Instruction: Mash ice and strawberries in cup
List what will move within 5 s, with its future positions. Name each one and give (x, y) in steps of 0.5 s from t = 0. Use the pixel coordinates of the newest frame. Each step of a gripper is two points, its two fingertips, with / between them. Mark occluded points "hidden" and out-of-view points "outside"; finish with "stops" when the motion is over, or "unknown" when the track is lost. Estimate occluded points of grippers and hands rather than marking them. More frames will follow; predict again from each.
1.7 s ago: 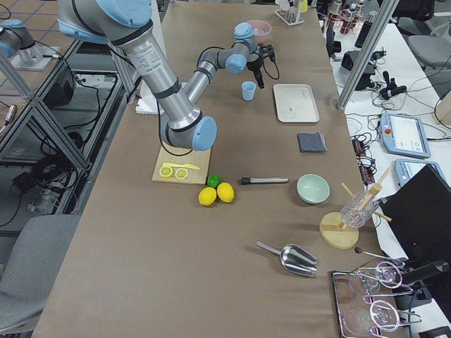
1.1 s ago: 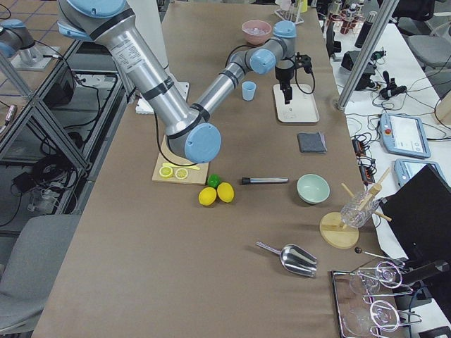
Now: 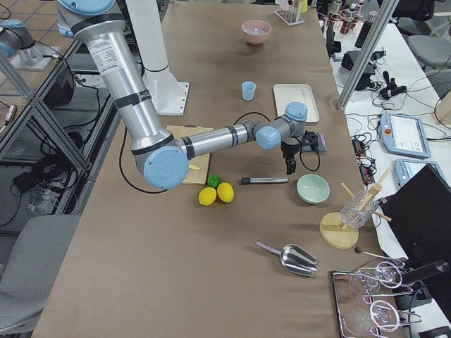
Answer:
steel muddler with black tip: (265, 181) (265, 181) (265, 181) (265, 181) (265, 181) (270, 173) (279, 159) (287, 144) (277, 118) (266, 91) (256, 65)
robot's left gripper: (291, 0)/(291, 7) (292, 0)/(291, 6) outside/(291, 6) outside/(292, 6) outside/(292, 5) outside/(292, 3) outside/(291, 2) outside outside outside outside
robot's right gripper: (285, 161)/(289, 176) (283, 165)/(286, 181) (281, 167)/(284, 182) (279, 169)/(283, 185) (279, 173)/(281, 186) (281, 177)/(282, 181) (295, 160)/(296, 165) (302, 122)/(304, 127) (286, 83)/(289, 87) (273, 60)/(276, 63) (264, 49)/(267, 52)

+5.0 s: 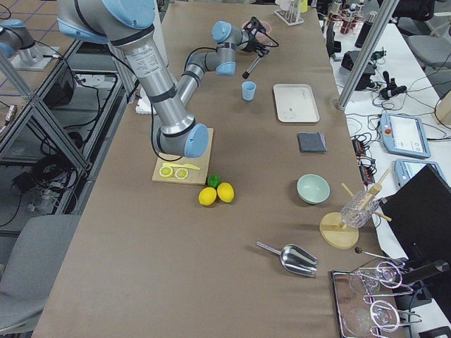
steel muddler with black tip: (255, 63) (258, 62) (261, 60) (261, 61) (259, 64) (256, 68) (255, 71) (253, 74) (253, 69) (254, 63) (253, 69)
robot's right gripper: (264, 49)/(266, 52) (258, 51)/(261, 54) (266, 46)/(269, 49) (267, 49)/(270, 52) (265, 52)/(268, 56) (261, 56)/(264, 59) (260, 59)/(262, 62) (257, 63)/(260, 66) (257, 59)/(259, 62) (259, 49)/(262, 52) (259, 56)/(262, 59)

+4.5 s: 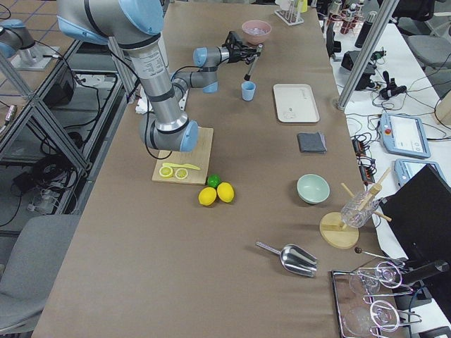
steel muddler with black tip: (254, 63) (253, 69) (253, 71) (252, 66) (257, 67) (267, 71) (275, 86) (278, 110) (274, 119) (271, 128) (269, 144)
robot's right gripper: (259, 49)/(262, 52) (259, 55)/(262, 58) (256, 63)/(259, 66) (256, 61)/(258, 64) (260, 42)/(263, 45) (269, 42)/(272, 45) (286, 75)/(288, 79) (290, 105)/(292, 109) (285, 117)/(285, 122) (282, 134)/(282, 139) (278, 148)/(279, 153)

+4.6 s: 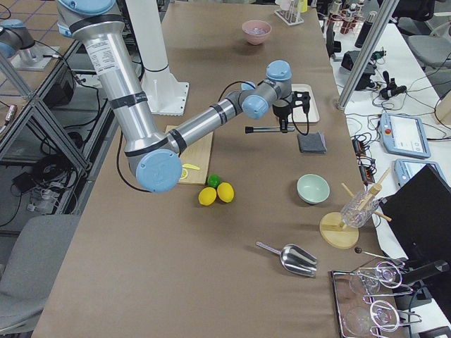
steel muddler with black tip: (270, 130) (269, 148) (268, 164) (269, 170) (266, 169) (263, 169) (261, 170) (261, 173) stops
robot's right gripper: (280, 137)/(280, 141) (280, 152)/(280, 156) (284, 165)/(285, 170) (283, 168)/(283, 172) (278, 167)/(279, 171) (276, 168)/(277, 172) (274, 170)/(275, 174) (275, 170)/(276, 176) (279, 160)/(282, 173) (291, 148)/(294, 163) (272, 147)/(275, 165)

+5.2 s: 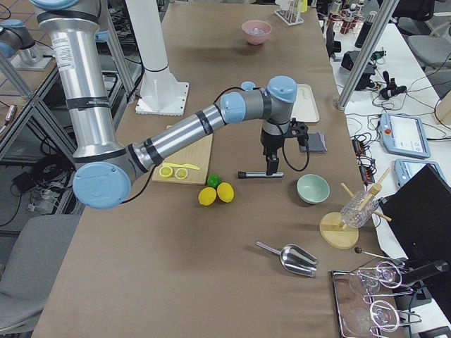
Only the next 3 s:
robot's right gripper: (265, 157)/(269, 176) (261, 180)/(263, 202) (261, 188)/(263, 211) (260, 199)/(261, 222) (260, 205)/(260, 229) stops

